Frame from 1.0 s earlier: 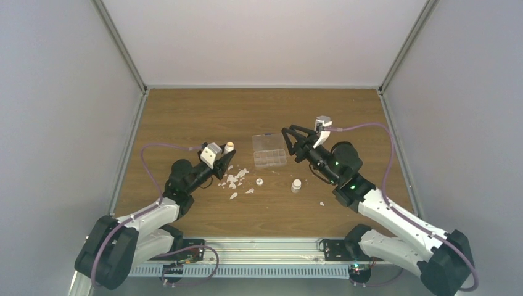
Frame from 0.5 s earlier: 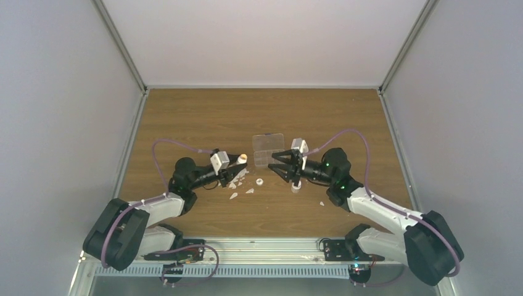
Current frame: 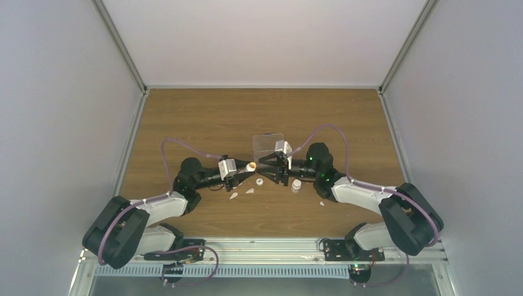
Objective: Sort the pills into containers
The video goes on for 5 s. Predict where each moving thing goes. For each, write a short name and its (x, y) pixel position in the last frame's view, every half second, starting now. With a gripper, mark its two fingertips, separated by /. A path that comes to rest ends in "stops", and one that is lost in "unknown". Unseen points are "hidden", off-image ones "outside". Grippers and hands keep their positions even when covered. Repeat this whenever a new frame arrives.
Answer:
white pill bottle with orange contents: (250, 167) (249, 162) (250, 160) (251, 157) (252, 155) (253, 151) (257, 145) stops
left gripper: (251, 162)/(255, 172) (249, 157)/(254, 166) (249, 155)/(253, 165) (249, 153)/(254, 163) (249, 150)/(256, 160) (248, 147)/(255, 157) (243, 147)/(249, 158) (250, 155)/(255, 167) (250, 148)/(259, 159) (248, 144)/(258, 154) (247, 143)/(257, 154)
right gripper: (259, 159)/(256, 170) (257, 158)/(254, 169) (254, 154)/(252, 165) (253, 151)/(250, 160) (252, 148)/(250, 155) (253, 144)/(250, 149) (257, 136)/(255, 142) stops

